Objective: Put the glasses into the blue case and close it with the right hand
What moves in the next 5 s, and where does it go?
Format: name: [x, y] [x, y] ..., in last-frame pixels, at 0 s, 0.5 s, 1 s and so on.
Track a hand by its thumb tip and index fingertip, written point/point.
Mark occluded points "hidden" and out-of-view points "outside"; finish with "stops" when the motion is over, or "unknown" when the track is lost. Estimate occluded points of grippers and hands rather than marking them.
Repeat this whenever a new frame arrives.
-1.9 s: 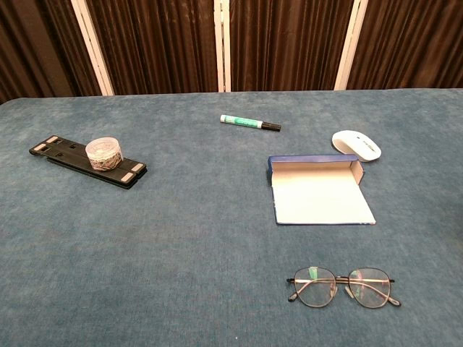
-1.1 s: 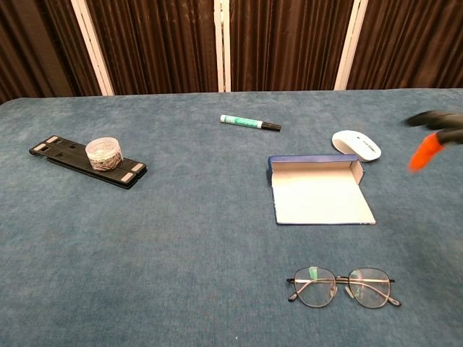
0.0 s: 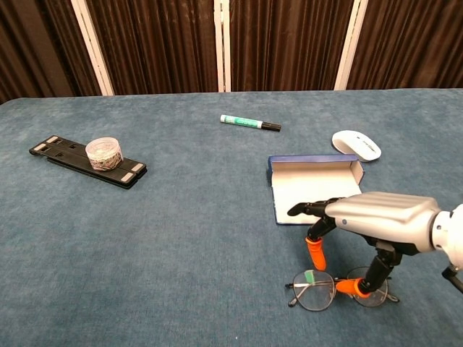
wire-framed glasses: [342, 288] [342, 288] [342, 288] [343, 287] [342, 285] [331, 259] [317, 205] [321, 179] [323, 174] [318, 177] [317, 178]
right robot hand: [338, 286]/[321, 268] [336, 287]/[322, 270] [341, 287]/[328, 272] [345, 286]/[334, 274] [341, 281]/[338, 276] [330, 254]/[329, 250] [316, 201]/[316, 198] [319, 176]/[318, 173] [320, 171]/[321, 168] [317, 162]/[305, 146] [318, 177]/[291, 122]

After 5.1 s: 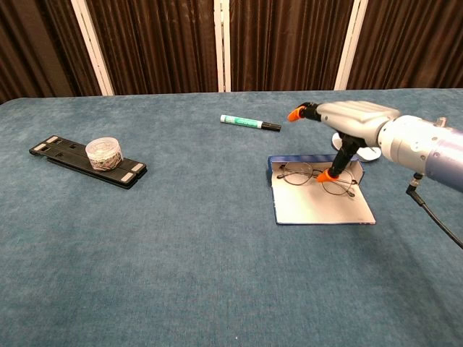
wire-framed glasses: [317, 178] [317, 178] [316, 173] [315, 172] [315, 172] [315, 172] [315, 172] [315, 172] [315, 172] stops
right robot hand: [318, 179]/[289, 119] [328, 192]/[297, 132] [331, 181]/[305, 124] [326, 176]/[300, 116] [345, 207]/[302, 141] [338, 231]/[290, 171] [335, 228]/[292, 172] [335, 228]/[296, 177] [333, 228]/[300, 185] [332, 227]/[306, 192] [330, 222]/[307, 190]

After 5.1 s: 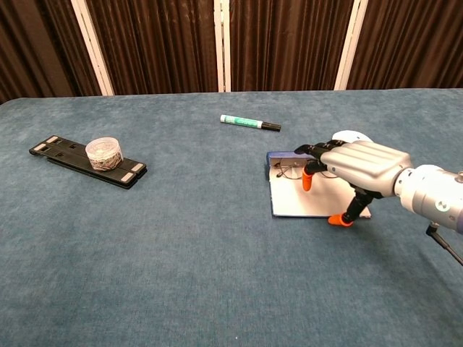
wire-framed glasses: [313, 168] [309, 160] [309, 162] [308, 179] [306, 206] hidden hidden hidden hidden hidden hidden
blue glasses case: [316, 184] [311, 166] [311, 167] [312, 181] [315, 204] [307, 214] [306, 217] [306, 218] [306, 218] [310, 222] [310, 222]
right robot hand: [329, 220]/[307, 189] [322, 188]/[306, 180] [322, 186]/[311, 179] [327, 189]/[316, 184] [336, 197]/[322, 194] [321, 199]/[307, 198] [315, 198]/[278, 164] [318, 209]/[265, 157] [324, 229]/[268, 185] [322, 233]/[289, 213] [349, 229]/[283, 172]

